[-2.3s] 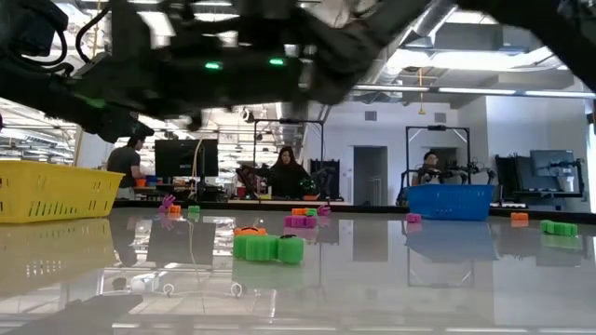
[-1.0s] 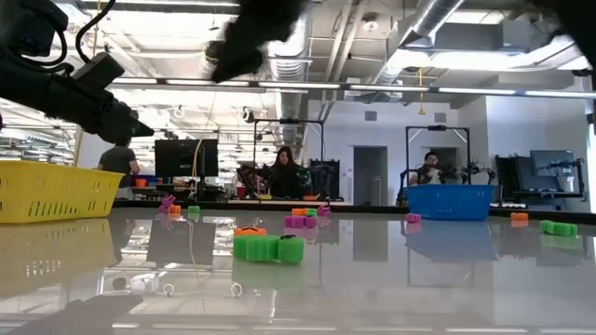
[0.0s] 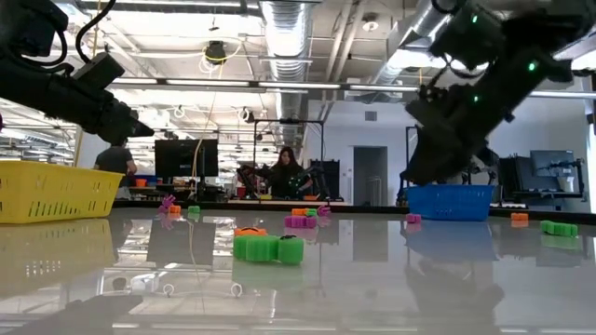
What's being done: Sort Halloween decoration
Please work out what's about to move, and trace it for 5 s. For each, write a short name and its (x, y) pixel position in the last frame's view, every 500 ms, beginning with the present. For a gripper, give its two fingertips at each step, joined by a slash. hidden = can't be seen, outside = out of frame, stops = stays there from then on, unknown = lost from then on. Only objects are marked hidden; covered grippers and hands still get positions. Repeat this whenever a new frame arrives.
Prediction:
green plastic toy: (559, 228) (559, 228) (559, 228) (560, 226) (565, 220) (528, 184) (308, 75) (115, 118) (51, 145) hidden hidden
robot's right gripper: (404, 180)/(417, 185) (423, 193)/(439, 198) (515, 207)/(534, 213) (522, 243)/(541, 247) (562, 251)/(575, 247) (499, 175)/(503, 176) (286, 45)/(287, 52) (79, 100)/(83, 104) (29, 117)/(39, 126) (36, 109)/(52, 132) (222, 127)/(222, 130)

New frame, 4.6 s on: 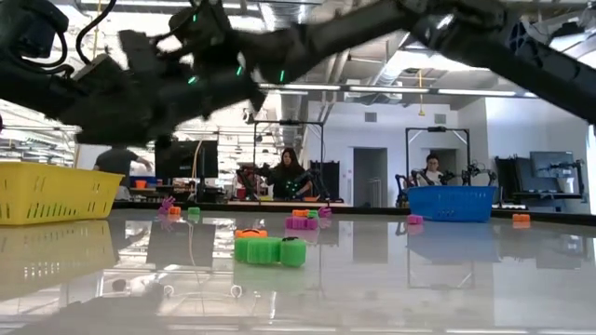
small purple plastic toy: (324, 211) (324, 211) (324, 211) (324, 211) (327, 195) (373, 161) (433, 149) hidden hidden hidden hidden
robot's right gripper: (59, 114)/(73, 133) (262, 128)/(261, 131) (313, 175)/(318, 178) (319, 216)/(327, 215) (318, 216)/(320, 216) (374, 143)/(375, 143) (436, 166)/(441, 164) (436, 166)/(448, 162) (447, 154)/(458, 152) (326, 127)/(337, 134) (594, 108)/(537, 154)

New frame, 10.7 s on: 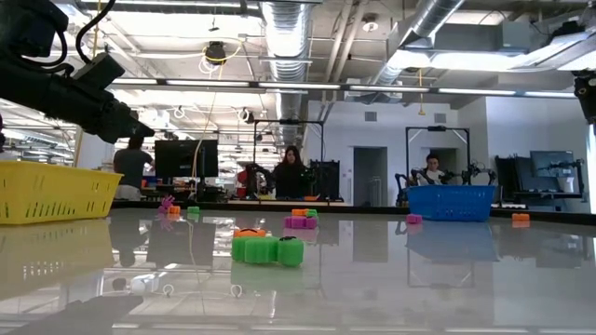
orange plastic toy: hidden hidden hidden hidden hidden hidden hidden (300, 103) (243, 45) hidden hidden
robot's right gripper: outside outside outside outside outside outside (567, 199)/(565, 199) (278, 92)/(279, 95) (231, 38)/(232, 42) outside outside

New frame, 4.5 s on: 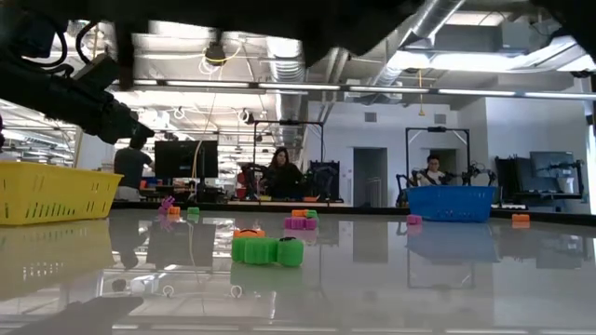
purple plastic toy: (301, 222) (301, 222) (301, 222) (301, 222) (301, 222) (301, 222) (301, 223) (301, 223) (305, 220) (340, 183) (405, 147)
robot's right gripper: outside outside outside outside/(378, 21) (401, 106)/(391, 114) (328, 177)/(314, 178) (290, 218)/(283, 215) (296, 234)/(290, 230) (298, 232)/(295, 230) (302, 158)/(301, 158) (412, 152)/(412, 152)

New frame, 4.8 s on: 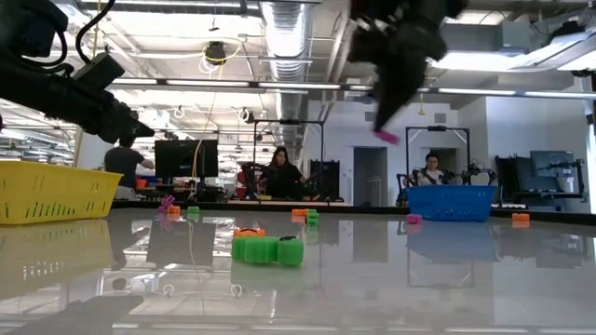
purple plastic toy: (386, 136) (434, 165) hidden hidden hidden hidden hidden hidden hidden hidden hidden
orange plastic toy: (300, 212) (300, 212) (300, 212) (300, 212) (300, 212) (300, 212) (300, 212) (300, 212) (202, 135) (80, 39) hidden
robot's right gripper: (371, 131)/(371, 131) (426, 159)/(427, 159) (436, 168)/(439, 167) (428, 159)/(423, 163) (312, 185)/(317, 186) (292, 203)/(298, 202) (300, 218)/(309, 216) (303, 218)/(307, 217) (263, 195)/(264, 196) (92, 39)/(95, 44) outside

